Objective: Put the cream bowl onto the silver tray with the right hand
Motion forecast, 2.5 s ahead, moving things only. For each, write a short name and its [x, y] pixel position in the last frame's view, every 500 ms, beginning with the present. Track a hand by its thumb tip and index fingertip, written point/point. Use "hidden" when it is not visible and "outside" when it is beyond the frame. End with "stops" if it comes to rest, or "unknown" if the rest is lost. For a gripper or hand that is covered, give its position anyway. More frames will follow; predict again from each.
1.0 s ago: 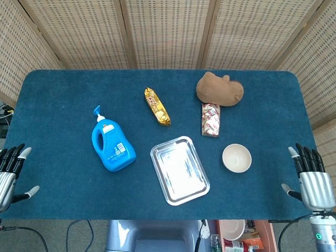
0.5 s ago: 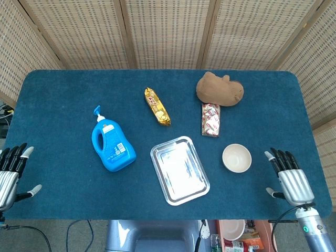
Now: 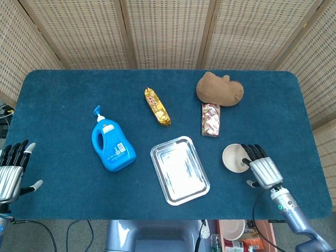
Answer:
cream bowl: [237, 158] [238, 161] [229, 155] [192, 162] [177, 169] [179, 169]
right robot hand: [248, 182]/[243, 161] [246, 176]/[244, 163] [232, 172]/[229, 160] [197, 176]/[191, 165] [184, 182]/[177, 172] [189, 182]/[172, 164]

